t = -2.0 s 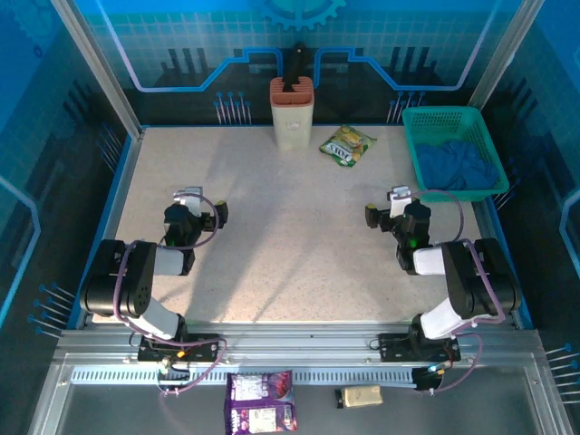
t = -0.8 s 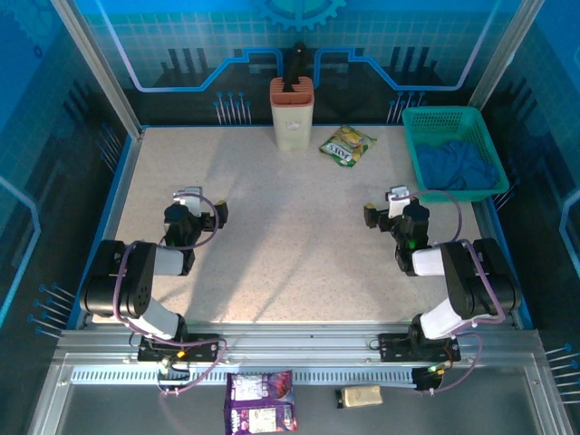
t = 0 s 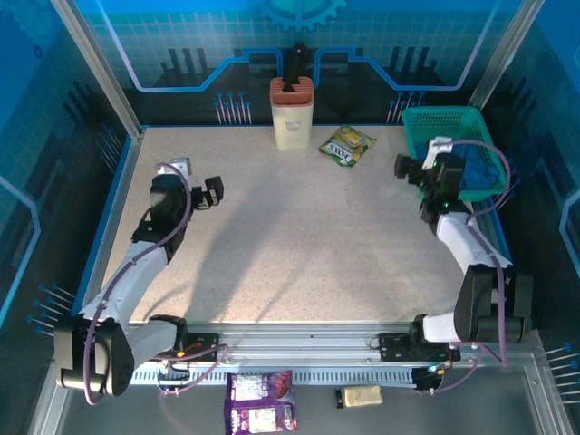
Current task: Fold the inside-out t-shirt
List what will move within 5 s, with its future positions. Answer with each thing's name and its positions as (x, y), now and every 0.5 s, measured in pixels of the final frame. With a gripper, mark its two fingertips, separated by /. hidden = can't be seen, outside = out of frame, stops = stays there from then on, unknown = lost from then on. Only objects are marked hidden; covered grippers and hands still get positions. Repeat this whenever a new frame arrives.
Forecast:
blue t-shirt: (455, 166) (455, 166) (452, 164) (443, 158) (420, 144) (315, 169) (323, 218) (333, 222) (344, 225) (351, 225) (343, 210)
robot's left gripper: (182, 183)/(215, 179) (187, 198)/(219, 193) (186, 203)/(219, 199) (185, 209)/(217, 204) (192, 213)/(221, 204) (205, 207)/(233, 196) (219, 211)/(235, 205) (267, 232)/(283, 228) (303, 224)/(316, 223) (303, 220)/(303, 220) (243, 147)/(243, 147)
robot's right gripper: (404, 157)/(436, 160) (433, 141)/(453, 153) (434, 161)/(445, 170) (439, 152)/(439, 152) (419, 111)/(419, 111) (308, 118)/(308, 118) (367, 192)/(372, 193) (368, 210)/(384, 212) (360, 225)/(377, 224) (369, 217)/(369, 217) (359, 144)/(359, 144)

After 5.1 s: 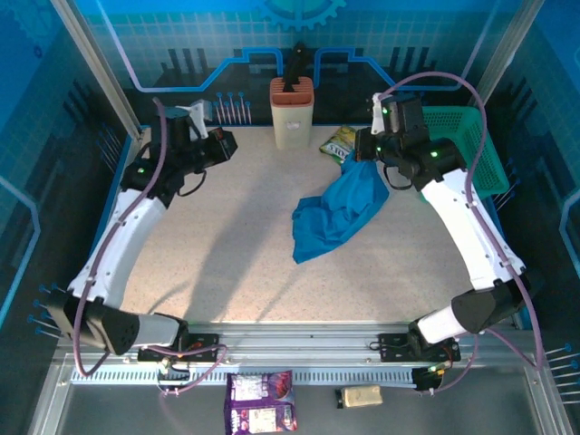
blue t-shirt: (341, 207) (345, 219) (345, 219) (345, 219) (343, 219) (296, 192) (242, 183) (277, 226) (283, 229) stops
robot's left gripper: (235, 141)/(236, 140) (289, 208)/(304, 207) (303, 213)/(316, 214) (295, 211)/(311, 215) (303, 216)/(305, 216) (241, 146)/(241, 146) (195, 142)/(196, 142) (327, 236)/(334, 240) (293, 228)/(304, 232) (239, 243)/(250, 240) (238, 241)/(250, 237)
robot's right gripper: (359, 139)/(359, 139) (400, 204)/(400, 204) (393, 210)/(393, 210) (385, 210)/(385, 210) (385, 210)/(385, 210) (363, 168)/(363, 168) (284, 110)/(284, 110) (348, 145)/(357, 146) (328, 206)/(338, 204) (297, 280)/(307, 275) (297, 294)/(301, 292)

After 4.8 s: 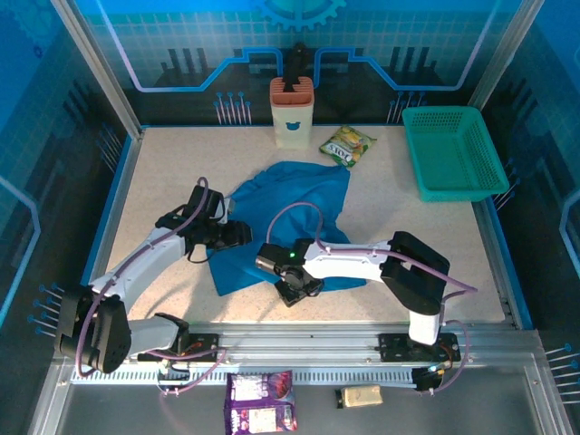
blue t-shirt: (286, 230) (286, 230) (286, 230) (286, 230) (286, 230) (288, 225) (290, 220) (291, 218) (292, 218) (297, 216) (297, 223)
robot's left gripper: (237, 241)/(249, 238) (240, 239)/(252, 236) (247, 241)/(260, 239) (244, 239)/(257, 237) (243, 238)/(257, 236) (258, 240)/(273, 241) (276, 246)/(293, 253) (279, 239)/(292, 246) (282, 240)/(282, 241) (279, 221)/(279, 222) (273, 230)/(273, 230)
robot's right gripper: (292, 298)/(303, 291) (298, 283)/(298, 283) (297, 292)/(305, 284) (294, 298)/(297, 283) (297, 284)/(297, 284) (305, 248)/(305, 248) (310, 235)/(310, 235) (312, 230)/(312, 230) (318, 226)/(323, 226) (304, 231)/(319, 219) (302, 232)/(302, 232)

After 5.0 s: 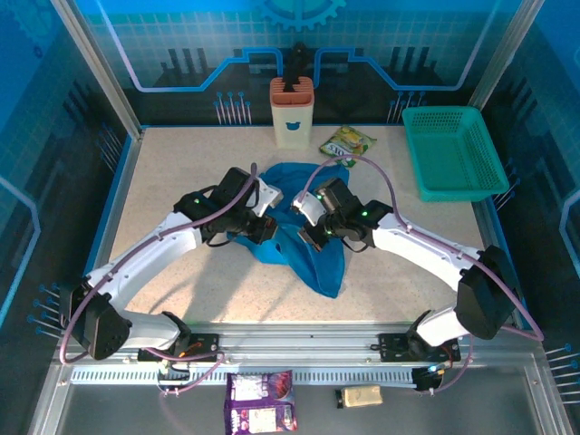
blue t-shirt: (297, 223) (295, 225) (295, 224) (295, 223) (296, 223) (298, 222) (298, 222) (301, 211) (316, 216) (322, 217) (322, 216)
robot's left gripper: (273, 230)/(273, 230) (277, 221)/(293, 233) (280, 220)/(300, 234) (281, 217)/(300, 227) (299, 218)/(299, 219) (300, 204)/(301, 204) (292, 209)/(293, 210) (289, 215)/(289, 215) (306, 223)/(307, 223) (311, 210)/(312, 210) (299, 204)/(299, 204)
robot's right gripper: (302, 232)/(302, 232) (300, 227)/(300, 227) (307, 217)/(307, 217) (312, 216)/(312, 216) (333, 202)/(339, 201) (305, 247)/(305, 247) (296, 248)/(296, 248) (338, 217)/(338, 217) (368, 221)/(368, 221) (345, 246)/(345, 246) (341, 243)/(348, 246)

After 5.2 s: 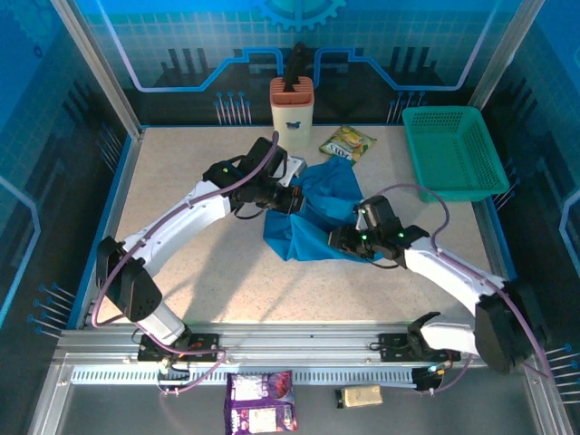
blue t-shirt: (322, 216) (321, 215) (321, 216) (309, 206) (300, 224) (302, 238) (302, 234) (304, 213) (296, 227) (291, 245) (291, 245)
robot's left gripper: (299, 204)/(300, 204) (293, 197)/(294, 197) (276, 190)/(276, 190) (246, 196)/(246, 195) (217, 222)/(221, 217) (266, 216)/(276, 214) (294, 239)/(298, 239) (245, 183)/(245, 183) (236, 235)/(236, 235) stops
robot's right gripper: (332, 241)/(341, 245) (319, 216)/(335, 219) (325, 227)/(328, 227) (322, 196)/(322, 196) (337, 212)/(337, 212) (321, 224)/(321, 224) (321, 224)/(321, 224) (362, 197)/(362, 197) (369, 236)/(375, 237) (282, 248)/(292, 241) (273, 255)/(279, 251)

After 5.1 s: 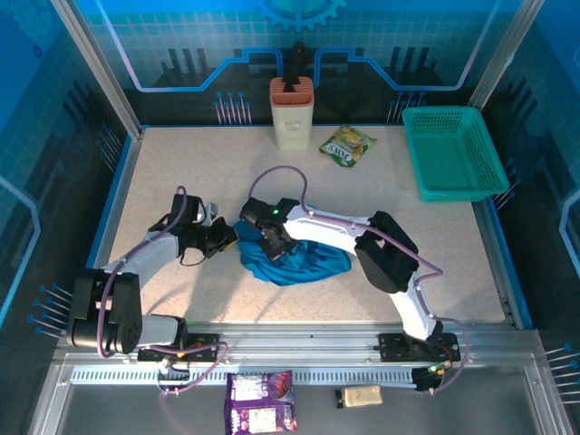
blue t-shirt: (291, 245) (285, 224) (289, 193) (319, 216) (327, 217) (326, 217) (323, 214) (318, 206) (314, 203) (310, 220) (308, 230)
robot's left gripper: (238, 239)/(238, 239) (234, 197)/(234, 196) (227, 170)/(234, 168) (252, 218)/(266, 214) (289, 189)/(303, 193) (286, 194)/(289, 195) (250, 153)/(250, 153) (182, 111)/(182, 111) (219, 151)/(221, 150) (272, 174)/(283, 174) (288, 246)/(300, 247)
robot's right gripper: (280, 249)/(281, 249) (310, 170)/(310, 170) (378, 169)/(378, 169) (380, 200)/(380, 200) (379, 201)/(379, 201) (381, 200)/(381, 200) (397, 180)/(397, 180) (446, 143)/(446, 143) (400, 152)/(401, 152) (357, 188)/(365, 188) (317, 243)/(333, 242)

